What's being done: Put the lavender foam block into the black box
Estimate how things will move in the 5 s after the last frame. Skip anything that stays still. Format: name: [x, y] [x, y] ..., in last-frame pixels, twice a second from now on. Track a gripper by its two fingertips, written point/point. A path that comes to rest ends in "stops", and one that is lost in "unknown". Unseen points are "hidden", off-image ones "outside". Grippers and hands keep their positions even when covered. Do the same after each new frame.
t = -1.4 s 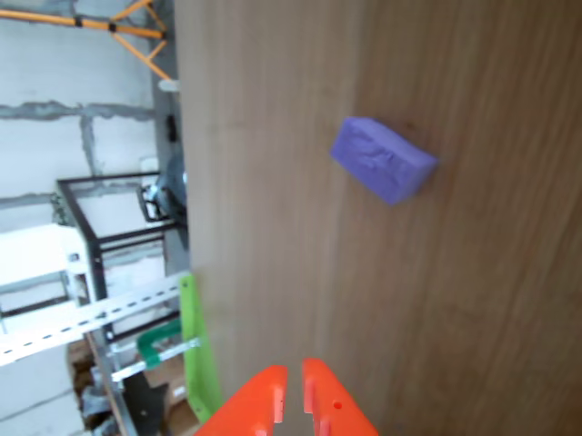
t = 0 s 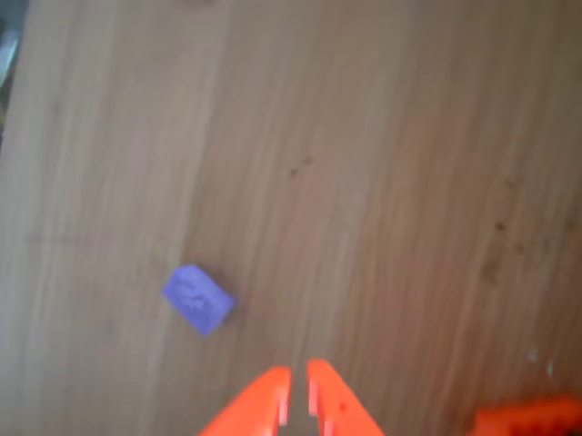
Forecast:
lavender foam block: [198, 299] [291, 295] [342, 250] [354, 234] [339, 235] [342, 234] [371, 228] [350, 224] [304, 221] [291, 215] [281, 212]
orange gripper: [286, 367]/[314, 360] [285, 368]/[311, 361] [282, 367]/[310, 359] [282, 367]/[310, 360] [283, 368]/[311, 361] [283, 371]/[311, 363] [282, 375]/[310, 368] [284, 373]/[311, 366] [286, 368]/[313, 361] [285, 367]/[312, 360] [270, 366]/[312, 359]

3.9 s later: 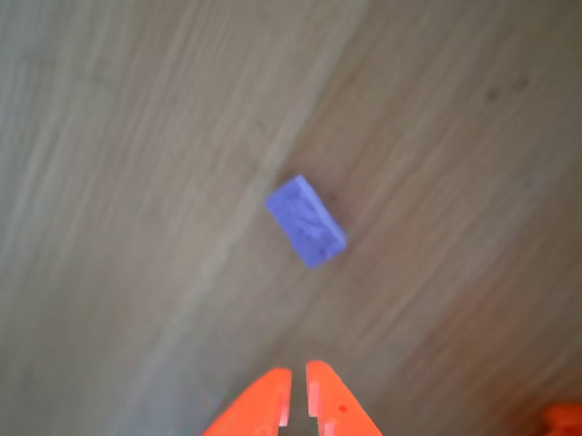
lavender foam block: [306, 222] [294, 216] [281, 211] [283, 216] [286, 222] [266, 230] [233, 240] [221, 233] [224, 214] [228, 195] [201, 228]
orange gripper: [286, 369]/[313, 362] [286, 367]/[312, 360] [285, 366]/[312, 359] [211, 368]/[312, 359] [137, 369]/[311, 360] [111, 369]/[311, 361] [117, 369]/[312, 362] [114, 369]/[312, 362] [107, 370]/[312, 361] [99, 371]/[313, 360] [96, 372]/[313, 362]

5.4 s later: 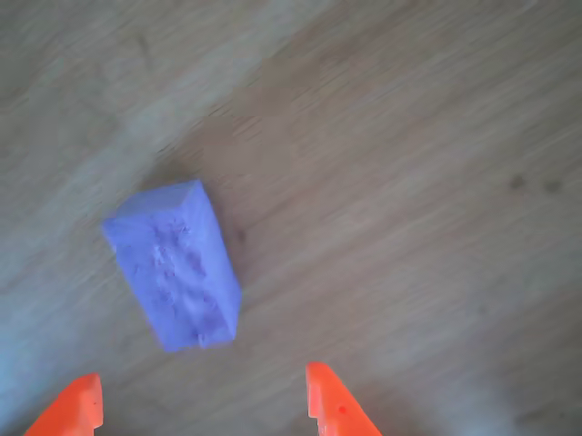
lavender foam block: [175, 266] [173, 309] [172, 351] [209, 368] [272, 368] [272, 368] [273, 368] [273, 368] [234, 298] hidden hidden
orange gripper: [95, 373]/[313, 363] [91, 377]/[313, 361] [87, 382]/[313, 360] [130, 378]/[313, 359] [204, 368]/[313, 360] [204, 367]/[313, 360] [205, 367]/[313, 360] [206, 366]/[313, 360] [59, 403]/[312, 360] [85, 402]/[312, 360] [228, 376]/[312, 360]

